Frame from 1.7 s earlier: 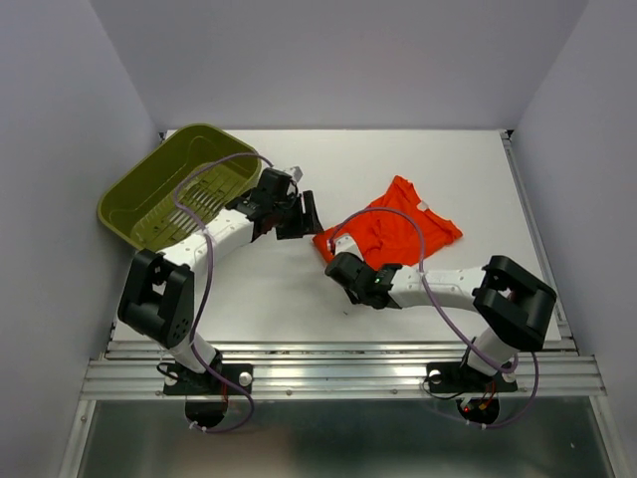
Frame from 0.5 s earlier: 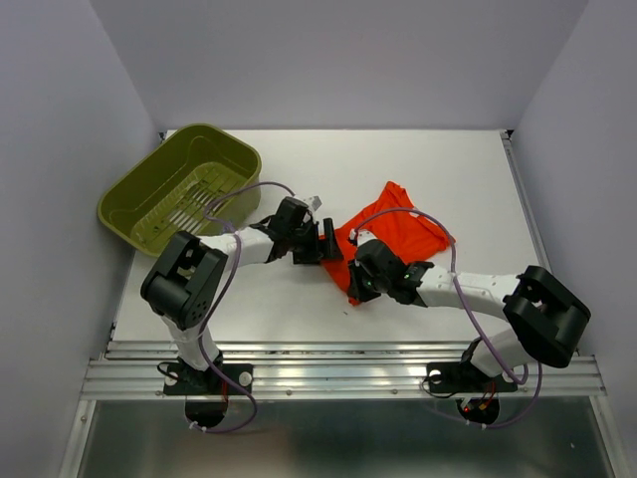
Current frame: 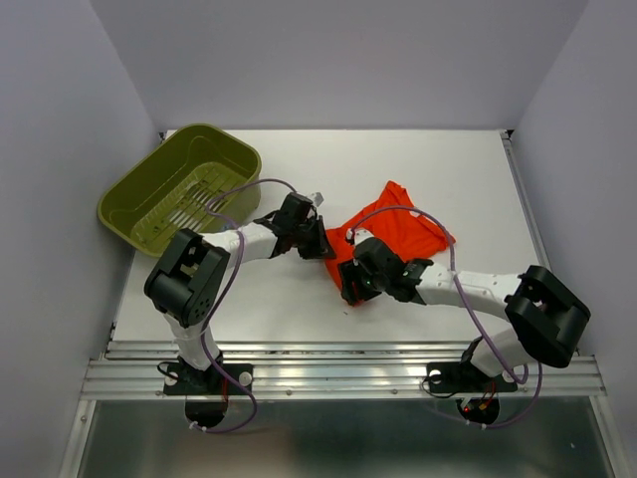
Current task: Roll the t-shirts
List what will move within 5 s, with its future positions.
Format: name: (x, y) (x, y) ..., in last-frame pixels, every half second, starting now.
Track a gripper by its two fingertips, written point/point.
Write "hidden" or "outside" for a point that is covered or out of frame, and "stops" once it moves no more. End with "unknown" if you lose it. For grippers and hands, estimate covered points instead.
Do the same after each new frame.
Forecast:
orange t-shirt: (385, 240) (384, 239) (382, 238) (380, 239) (371, 242) (370, 241) (373, 242) stops
robot's left gripper: (333, 255)/(333, 255) (333, 257)/(333, 257) (332, 257)/(332, 257) (323, 257)/(334, 254) (304, 247)/(326, 243) (302, 232)/(324, 227) (304, 237)/(326, 233) (322, 239)/(341, 235) (328, 244)/(345, 241) (331, 242)/(347, 239) (333, 240)/(348, 236)
robot's right gripper: (342, 294)/(360, 286) (336, 295)/(354, 284) (342, 297)/(356, 287) (341, 291)/(343, 290) (330, 292)/(332, 291) (335, 288)/(336, 288) (339, 288)/(340, 288) (343, 290)/(344, 291) (345, 291)/(346, 291) (348, 290)/(361, 295) (360, 273)/(367, 273)

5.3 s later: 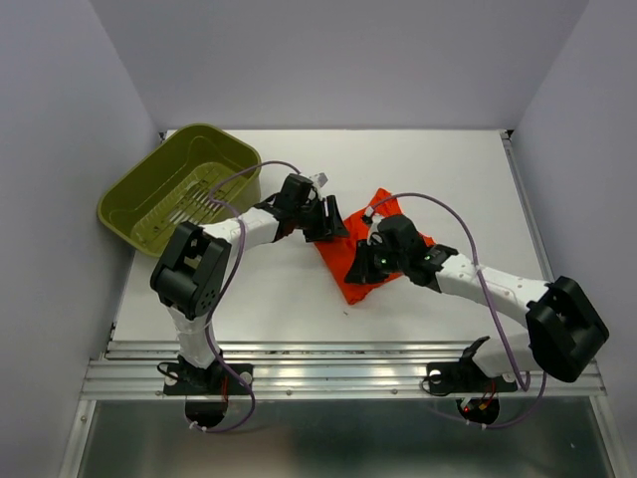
robot's left gripper: (333, 238)/(349, 235) (333, 242)/(349, 239) (330, 233)/(346, 230) (327, 236)/(343, 234) (321, 238)/(337, 236) (303, 205)/(320, 202) (296, 206)/(313, 202) (293, 215)/(314, 210) (299, 240)/(323, 236) (309, 251)/(332, 248) (318, 256)/(340, 251)
robot's right gripper: (344, 279)/(346, 279) (356, 286)/(358, 286) (361, 277)/(362, 277) (363, 288)/(364, 288) (368, 281)/(370, 280) (351, 277)/(362, 272) (343, 297)/(360, 286) (348, 288)/(350, 287) (341, 294)/(342, 293) stops

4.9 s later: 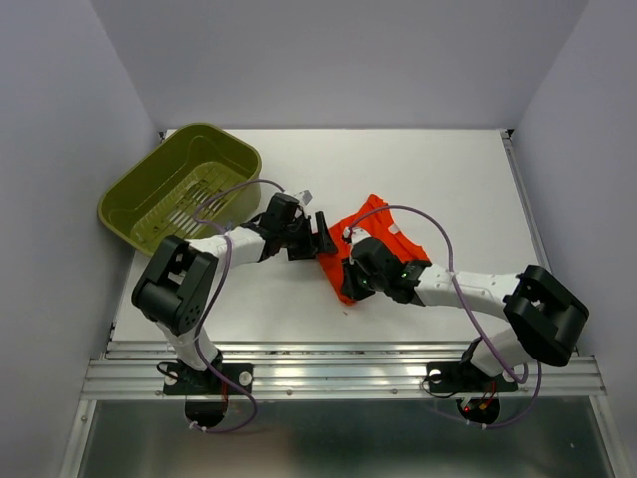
robot's left gripper: (316, 255)/(338, 250) (323, 258)/(341, 253) (330, 252)/(332, 252) (328, 253)/(330, 253) (327, 254)/(329, 253) (318, 255)/(334, 251) (309, 246)/(333, 240) (307, 233)/(332, 227) (312, 235)/(336, 230) (324, 244)/(347, 240) (332, 241)/(354, 238)
robot's right gripper: (342, 289)/(344, 289) (343, 288)/(344, 288) (339, 289)/(356, 281) (329, 290)/(348, 277) (331, 297)/(346, 286) (337, 290)/(340, 288) (340, 283)/(343, 281) (341, 281)/(344, 281) (347, 281)/(349, 282) (354, 282)/(355, 283) (356, 283)/(357, 285)

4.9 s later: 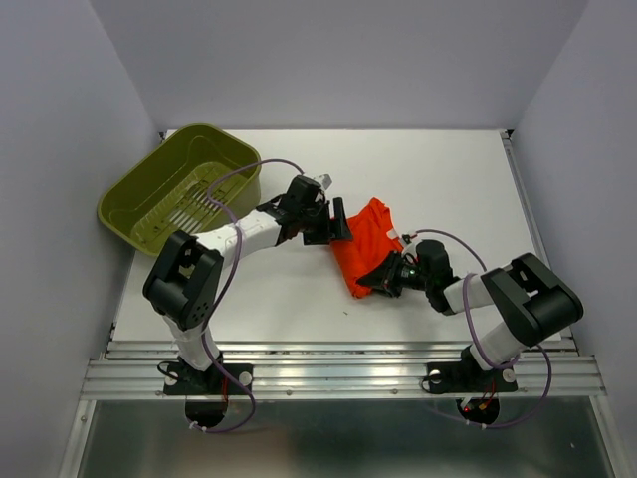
robot's left gripper: (330, 241)/(352, 238) (341, 236)/(361, 233) (350, 230)/(369, 226) (351, 230)/(369, 226) (351, 230)/(370, 225) (351, 230)/(370, 226) (353, 222)/(372, 218) (351, 221)/(370, 217) (345, 210)/(365, 206) (353, 210)/(372, 208) (362, 269)/(379, 267)
robot's right gripper: (356, 283)/(357, 285) (357, 283)/(358, 285) (357, 278)/(364, 288) (370, 268)/(380, 273) (355, 271)/(355, 271) (371, 277)/(371, 277) (370, 266)/(370, 266) (371, 276)/(371, 276) (379, 269)/(379, 269) (385, 287)/(385, 287) (377, 294)/(377, 294)

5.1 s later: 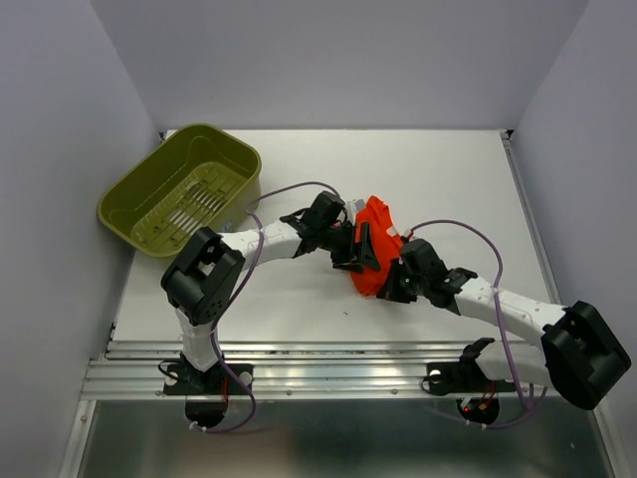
orange t-shirt: (372, 245) (373, 243) (374, 241) (374, 238) (373, 237) (368, 237) (367, 238) (361, 240) (355, 243) (348, 246) (348, 246)
robot's left gripper: (364, 271)/(380, 268) (365, 272)/(380, 269) (366, 280)/(380, 277) (369, 283)/(382, 278) (360, 271)/(374, 267) (322, 219)/(337, 214) (299, 211)/(316, 204) (299, 219)/(315, 212) (297, 226)/(318, 217) (308, 239)/(331, 231) (308, 246)/(332, 238)
robot's right gripper: (377, 295)/(377, 295) (374, 287)/(374, 287) (376, 282)/(376, 282) (373, 278)/(373, 278) (377, 276)/(377, 276) (376, 248)/(383, 248) (347, 268)/(364, 260) (346, 274)/(367, 264) (352, 264)/(355, 263) (338, 276)/(341, 275) (336, 277)/(339, 277)

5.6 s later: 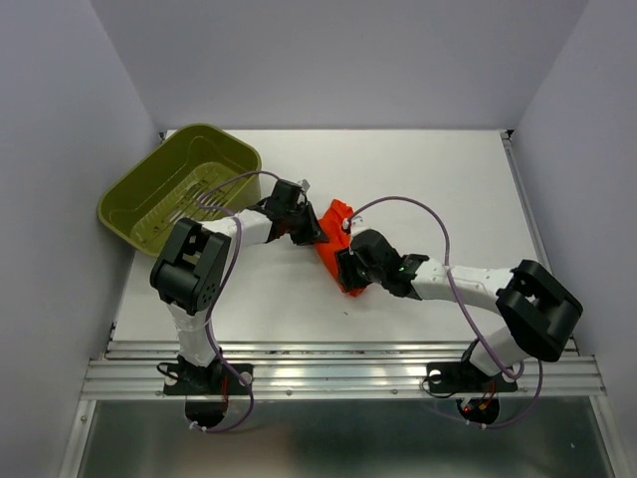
orange t-shirt: (348, 247) (348, 246) (346, 245) (344, 246) (338, 246) (333, 247) stops
robot's left gripper: (325, 240)/(326, 240) (324, 240)/(326, 239) (323, 240)/(325, 239) (315, 244)/(330, 239) (303, 226)/(327, 221) (299, 224)/(323, 219) (306, 226)/(328, 221) (315, 230)/(335, 225) (321, 226)/(341, 221) stops
robot's right gripper: (338, 277)/(354, 270) (329, 278)/(351, 263) (341, 281)/(349, 274) (341, 277)/(343, 276) (338, 273)/(341, 272) (328, 274)/(330, 273) (334, 266)/(335, 267) (340, 269)/(341, 270) (344, 264)/(359, 273) (355, 270)/(378, 274) (345, 267)/(365, 270)

